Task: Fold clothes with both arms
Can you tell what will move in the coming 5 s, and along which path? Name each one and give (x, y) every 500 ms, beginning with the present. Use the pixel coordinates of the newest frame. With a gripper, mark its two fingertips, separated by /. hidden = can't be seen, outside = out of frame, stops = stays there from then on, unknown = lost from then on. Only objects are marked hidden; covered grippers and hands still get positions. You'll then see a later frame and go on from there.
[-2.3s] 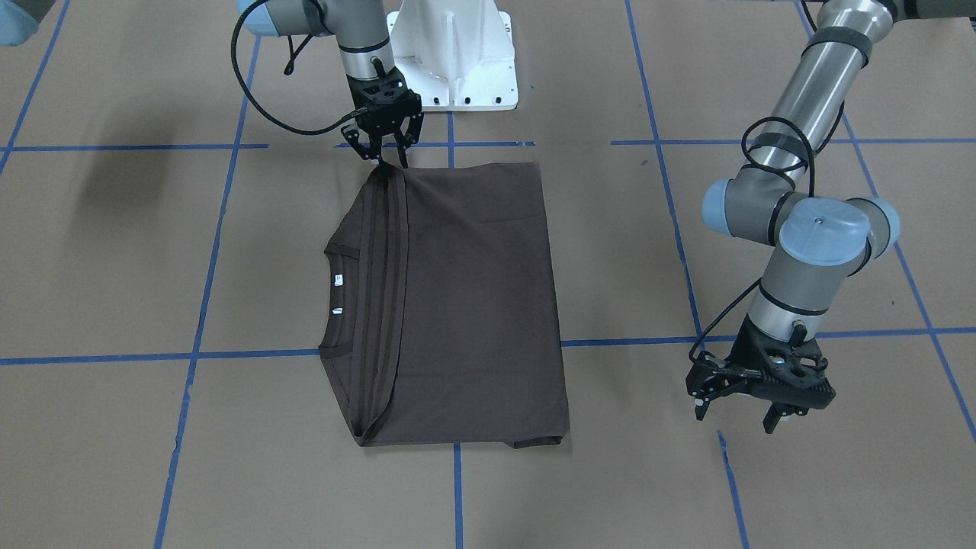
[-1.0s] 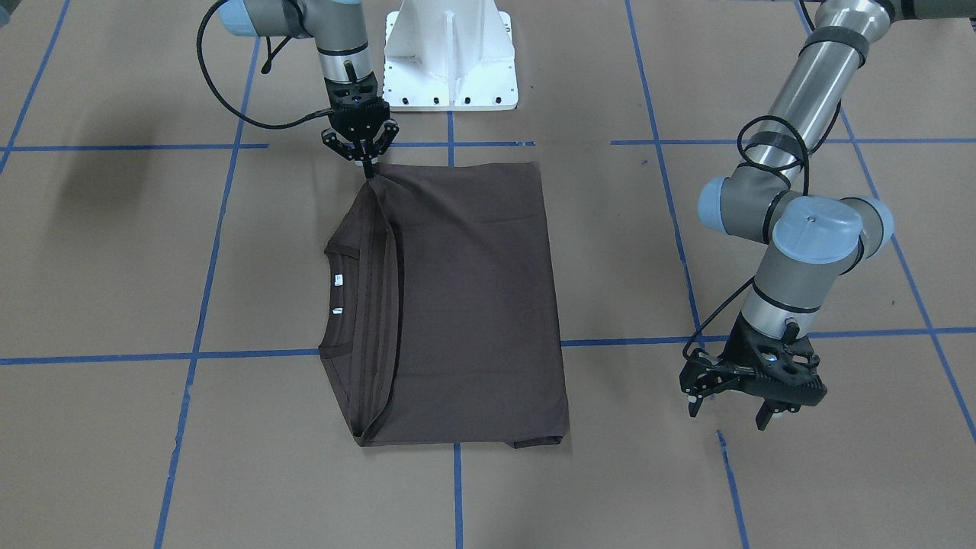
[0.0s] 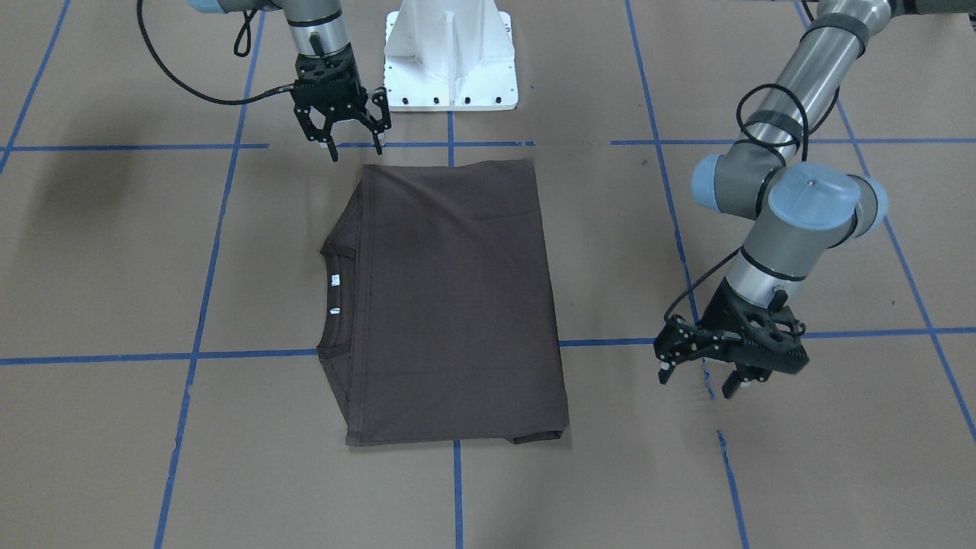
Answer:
robot's left gripper: (724, 397)/(665, 384) (635, 269)/(587, 253) (562, 187)/(528, 180) (538, 171)/(521, 171) (537, 169)/(521, 169) (535, 166)/(518, 166) (533, 164)/(517, 164) (532, 164)/(516, 164) (531, 164)/(515, 163) (522, 166)/(506, 166) (514, 165)/(513, 165)
robot's right gripper: (377, 155)/(340, 161) (359, 147)/(311, 159) (335, 153)/(290, 164) stops

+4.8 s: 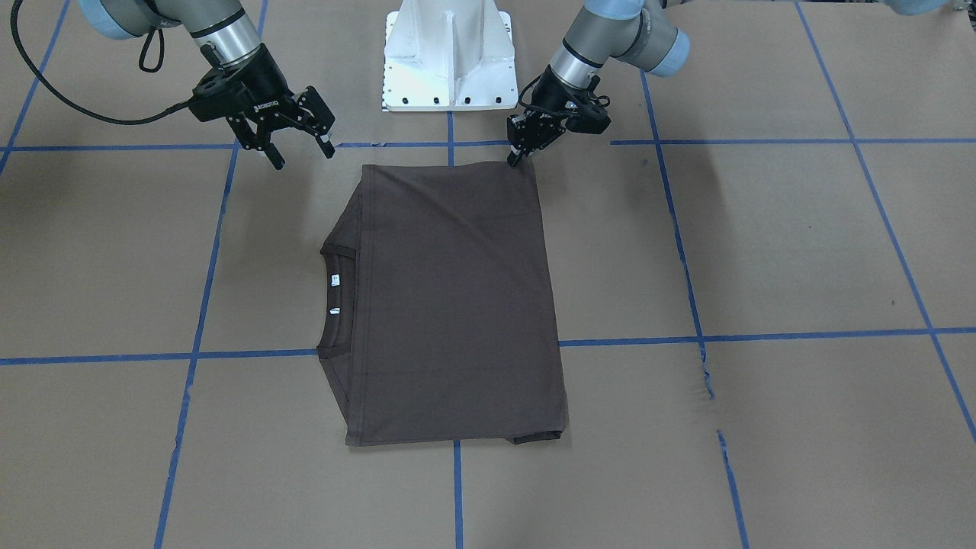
dark brown T-shirt: (448, 305) (448, 305) (448, 305) (448, 305) (448, 305) (448, 305) (448, 305) (448, 305) (448, 305) (451, 292) (451, 260)
robot's left gripper: (517, 166)/(507, 165) (515, 164)/(514, 164) (513, 163)/(513, 163) (509, 160)/(508, 160) (507, 158)/(507, 158) (507, 158)/(507, 158) (507, 158)/(507, 158) (507, 158)/(507, 158) (506, 157)/(506, 157) (506, 154)/(506, 154) (509, 89)/(508, 89)
robot's right gripper: (330, 158)/(285, 169) (331, 158)/(286, 169) (359, 172)/(317, 171) (381, 184)/(338, 175) (380, 190)/(342, 181) (380, 189)/(349, 182) (378, 190)/(352, 184) (379, 192)/(356, 187) (377, 192)/(373, 191) (377, 190)/(375, 190) (371, 128)/(369, 128)

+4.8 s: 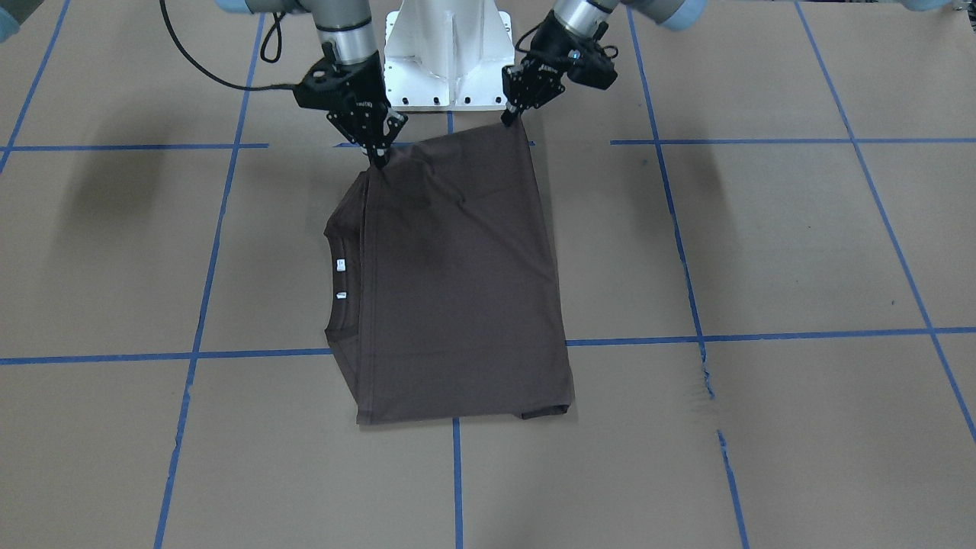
dark brown T-shirt: (453, 282) (448, 230) (446, 209) (447, 242) (447, 252) (447, 252) (447, 253) (447, 253) (446, 257) (445, 263) (444, 267)
robot's left gripper: (506, 126)/(505, 126) (516, 51)/(515, 51) (516, 117)/(515, 117) (530, 207)/(529, 207) (540, 270)/(540, 270) (536, 275)/(535, 276) (547, 265)/(518, 266) (568, 248)/(517, 243) stops
robot's right gripper: (380, 167)/(378, 167) (356, 91)/(354, 91) (362, 137)/(360, 136) (373, 206)/(371, 206) (383, 259)/(381, 258) (377, 277)/(375, 276) (405, 284)/(376, 278) (452, 256)/(400, 251) (446, 260)/(395, 257) (417, 299)/(364, 295) (377, 372)/(320, 364)

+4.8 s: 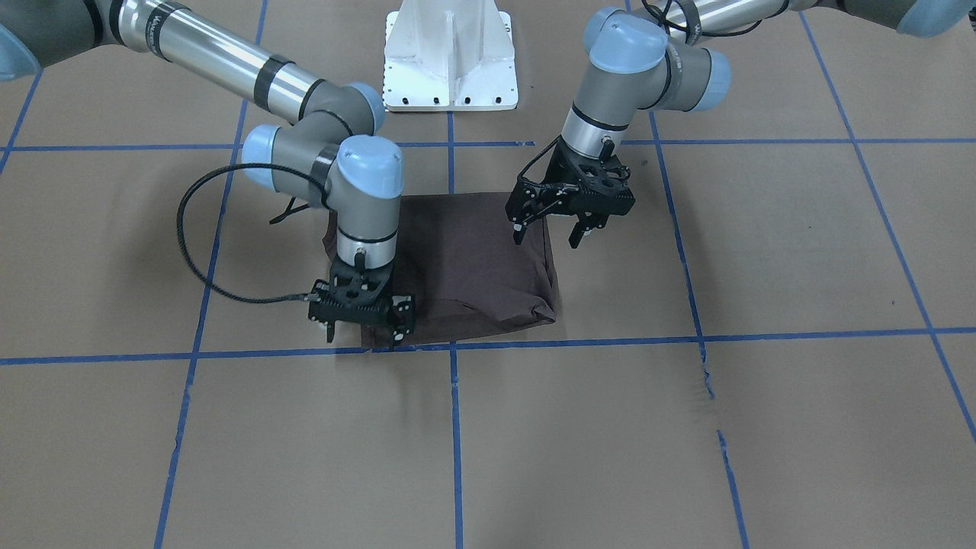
robot's left gripper: (569, 247)/(518, 243) (566, 251)/(516, 250) (560, 285)/(510, 288) (603, 320)/(551, 325) (659, 341)/(604, 345) (672, 300)/(611, 294) (838, 198)/(760, 188) outside/(912, 173) outside outside outside
robot's right gripper: (391, 343)/(336, 336) (375, 382)/(316, 376) (379, 374)/(320, 369) (374, 373)/(315, 368) (370, 373)/(311, 368) (299, 341)/(236, 338) (50, 223)/outside outside outside outside outside

